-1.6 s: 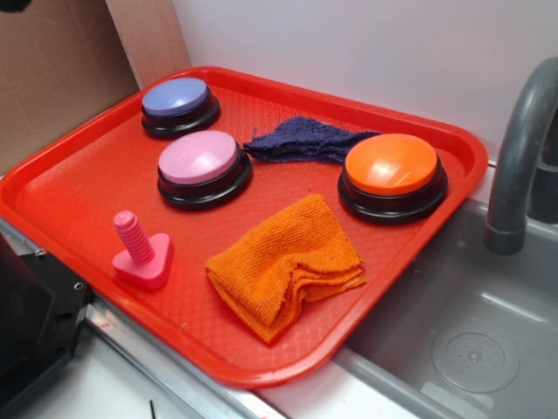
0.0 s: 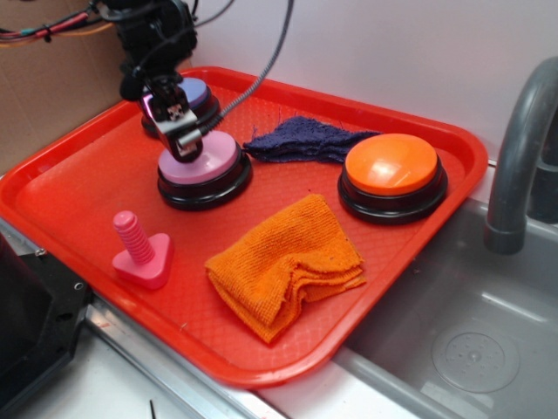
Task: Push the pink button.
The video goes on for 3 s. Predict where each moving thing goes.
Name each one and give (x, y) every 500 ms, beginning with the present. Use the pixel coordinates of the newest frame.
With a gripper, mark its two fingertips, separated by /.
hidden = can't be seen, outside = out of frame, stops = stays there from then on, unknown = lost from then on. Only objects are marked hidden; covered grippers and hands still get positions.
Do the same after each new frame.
robot's right gripper: (168, 121)/(193, 150) (191, 139)/(214, 168) (178, 129)/(202, 158) (167, 119)/(192, 148) (161, 105)/(186, 133) (150, 92)/(177, 120) (143, 80)/(170, 106)

